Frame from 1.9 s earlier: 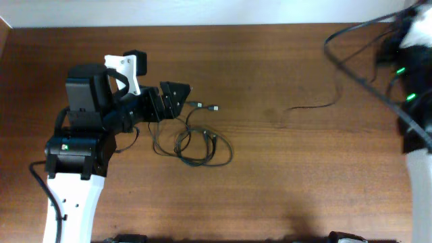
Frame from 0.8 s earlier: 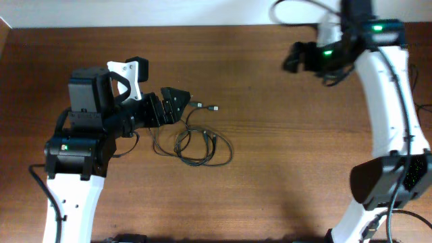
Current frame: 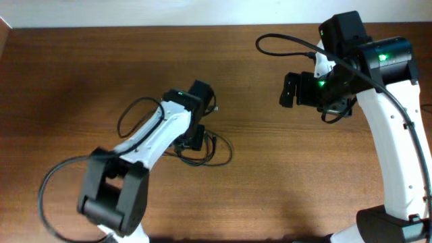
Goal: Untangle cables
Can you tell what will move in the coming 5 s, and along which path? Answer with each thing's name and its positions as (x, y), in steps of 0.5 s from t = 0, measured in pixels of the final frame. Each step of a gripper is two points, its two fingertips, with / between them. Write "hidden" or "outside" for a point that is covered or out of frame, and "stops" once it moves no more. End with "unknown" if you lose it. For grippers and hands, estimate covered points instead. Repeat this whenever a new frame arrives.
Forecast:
thick black USB cable: (195, 139) (197, 140) (180, 116) (195, 121) (216, 120) (248, 125) (263, 127) (261, 127) (247, 118) (231, 108) (193, 108)
long black looped USB cable: (193, 143) (196, 144) (186, 116) (206, 127) (248, 122) (270, 120) (272, 123) (269, 126) (251, 120) (229, 111) (219, 130)
robot's left gripper: (174, 143)/(192, 146) (183, 152)/(183, 152) (171, 109)/(171, 109) (184, 95)/(184, 95) (106, 104)/(106, 104) (157, 95)/(158, 95) (246, 113)/(261, 130) (258, 105)/(261, 107) (254, 103)/(254, 103) (221, 84)/(221, 84) (152, 75)/(152, 75)
robot's right gripper: (281, 102)/(319, 109) (283, 102)/(321, 108) (270, 110)/(304, 117) (188, 115)/(207, 123) (285, 121)/(310, 133) (298, 115)/(299, 116) (297, 120)/(299, 122) (288, 130)/(290, 131) (284, 62)/(307, 73) (245, 92)/(259, 108) (240, 116)/(240, 116)

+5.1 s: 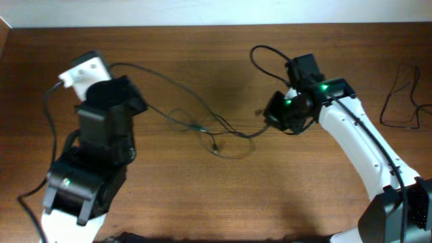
thick black USB cable: (185, 108) (134, 113) (164, 95) (168, 93) (203, 82) (275, 60) (324, 54) (347, 60) stops
long black looped USB cable: (217, 134) (248, 143) (248, 145) (248, 146) (256, 140) (267, 129) (265, 124) (265, 123) (265, 123) (265, 123) (286, 128)
robot's left gripper: (119, 76)/(119, 76) (49, 88)/(49, 88) (125, 37)/(125, 37) (116, 37)/(116, 37) (121, 69)/(124, 69) (147, 88)/(176, 80) (147, 91)/(176, 83) stops
robot's right gripper: (262, 121)/(262, 121) (333, 113)/(357, 133) (259, 117)/(277, 109) (195, 134)/(192, 99) (214, 52)/(214, 52) (241, 53)/(241, 53) (356, 4)/(357, 4) (355, 56)/(355, 56) (346, 40)/(380, 49) (254, 132)/(283, 132) (273, 151)/(273, 151)

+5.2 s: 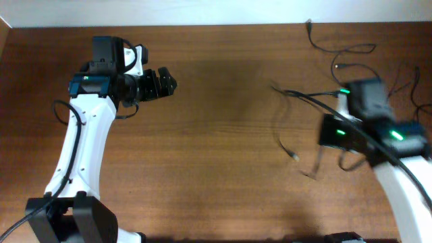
long black looped USB cable: (300, 132) (379, 165) (348, 148) stops
robot's left gripper: (148, 92)/(177, 83) (148, 92)/(176, 83) (148, 92)/(177, 83) (148, 92)/(177, 83) (148, 92)/(177, 83) (148, 92)/(177, 84) (148, 92)/(177, 83) (148, 92)/(177, 83) (129, 88)/(164, 83) (93, 216)/(138, 219) (122, 141)/(160, 144)
robot's right gripper: (321, 130)/(321, 130) (403, 146)/(403, 146) (367, 120)/(402, 136) (355, 167)/(404, 171) (365, 220)/(427, 223) (323, 160)/(367, 151) (312, 147)/(348, 141) (322, 144)/(356, 147) stops

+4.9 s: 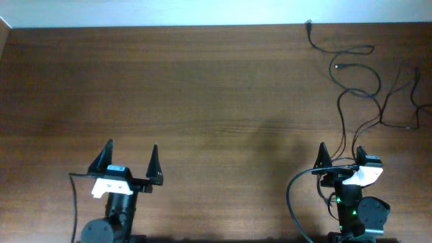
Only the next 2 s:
robot's left gripper: (112, 141)/(153, 145) (116, 148)/(153, 147) stops
robot's right gripper: (322, 144)/(357, 147) (323, 144)/(357, 147) (322, 144)/(357, 147) (314, 146)/(350, 144) (314, 146)/(350, 144)

